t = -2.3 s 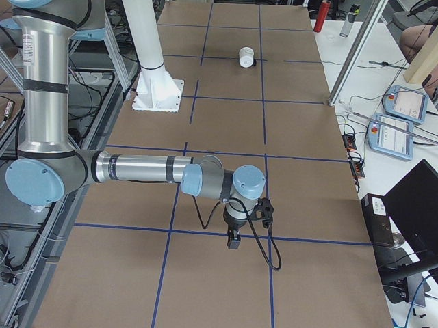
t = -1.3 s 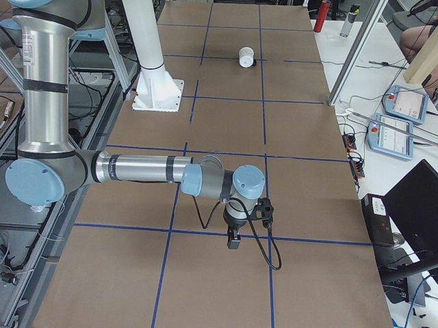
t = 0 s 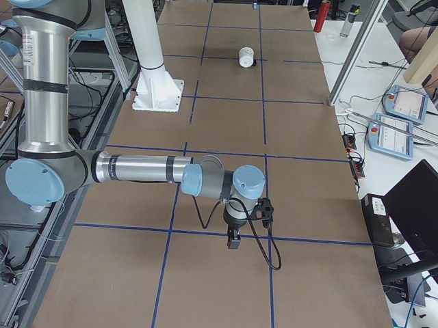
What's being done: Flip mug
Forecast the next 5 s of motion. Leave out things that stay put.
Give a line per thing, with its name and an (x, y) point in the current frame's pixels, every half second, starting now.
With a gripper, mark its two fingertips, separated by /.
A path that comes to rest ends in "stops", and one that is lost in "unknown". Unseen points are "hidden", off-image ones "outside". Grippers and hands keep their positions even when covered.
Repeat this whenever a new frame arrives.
white mug with black handle: (247, 57) (247, 57) (247, 57) (247, 57) (247, 57) (247, 57) (248, 57) (251, 55) (253, 53) (258, 59) (263, 70)
right gripper: (256, 9)/(254, 8) (259, 13)/(256, 13) (256, 24)/(253, 23) (253, 35)/(250, 34) (250, 46)/(246, 45) (250, 47)/(247, 49) (251, 49)/(249, 51) (254, 49)/(252, 50) (257, 49)/(255, 48) (263, 57)/(260, 55) (269, 70)/(265, 67)

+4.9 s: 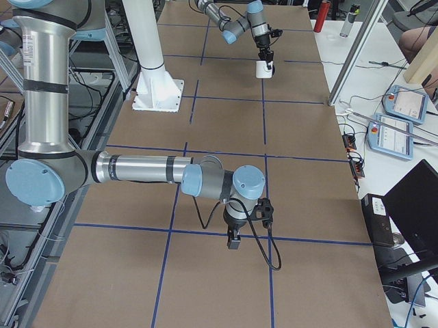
white mug with black handle: (264, 69) (256, 79) (248, 89) (245, 92) stops
right gripper: (270, 69)/(266, 66) (261, 81)/(259, 77) (253, 92)/(251, 88) (250, 96)/(248, 91) (248, 96)/(247, 91) (247, 94)/(246, 89) (249, 75)/(248, 72) (253, 47)/(251, 45) (256, 19)/(254, 18) outside outside

